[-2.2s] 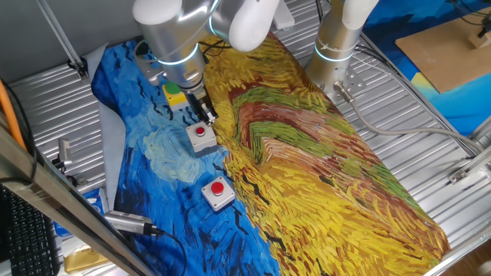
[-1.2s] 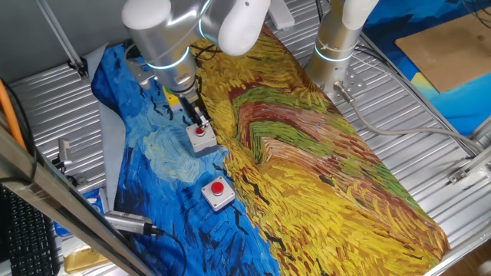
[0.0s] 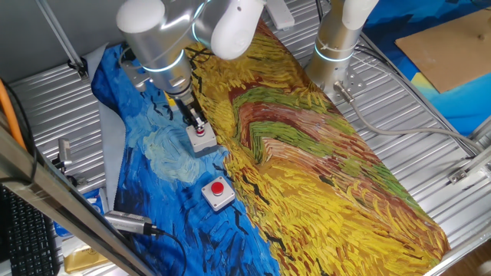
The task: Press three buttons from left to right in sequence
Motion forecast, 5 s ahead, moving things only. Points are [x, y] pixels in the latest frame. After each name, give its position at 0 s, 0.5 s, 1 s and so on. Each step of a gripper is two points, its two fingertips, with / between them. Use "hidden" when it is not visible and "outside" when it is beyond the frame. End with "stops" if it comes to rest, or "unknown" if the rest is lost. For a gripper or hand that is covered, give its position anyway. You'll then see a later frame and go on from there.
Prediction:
robot gripper: [198, 130]/[203, 127] [198, 132]/[203, 129] [197, 131]/[203, 128] [196, 126]/[202, 123] [198, 131]/[203, 128] [200, 142]/[206, 139] [201, 151]/[207, 148] [202, 162]/[208, 159] [203, 175]/[209, 172] [204, 185]/[210, 182] [206, 189]/[213, 186]

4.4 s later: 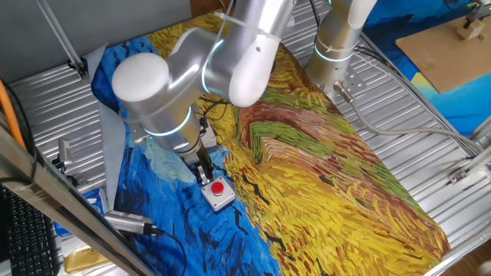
robot gripper: [203, 184]/[209, 181] [205, 188]/[212, 185] [209, 192]/[216, 189] [210, 193]/[217, 190] [210, 194]/[217, 191] [210, 193]/[217, 190] [209, 192]/[216, 189] [207, 187]/[214, 184] [206, 181]/[213, 178] [206, 175]/[212, 172] [206, 172]/[212, 169]

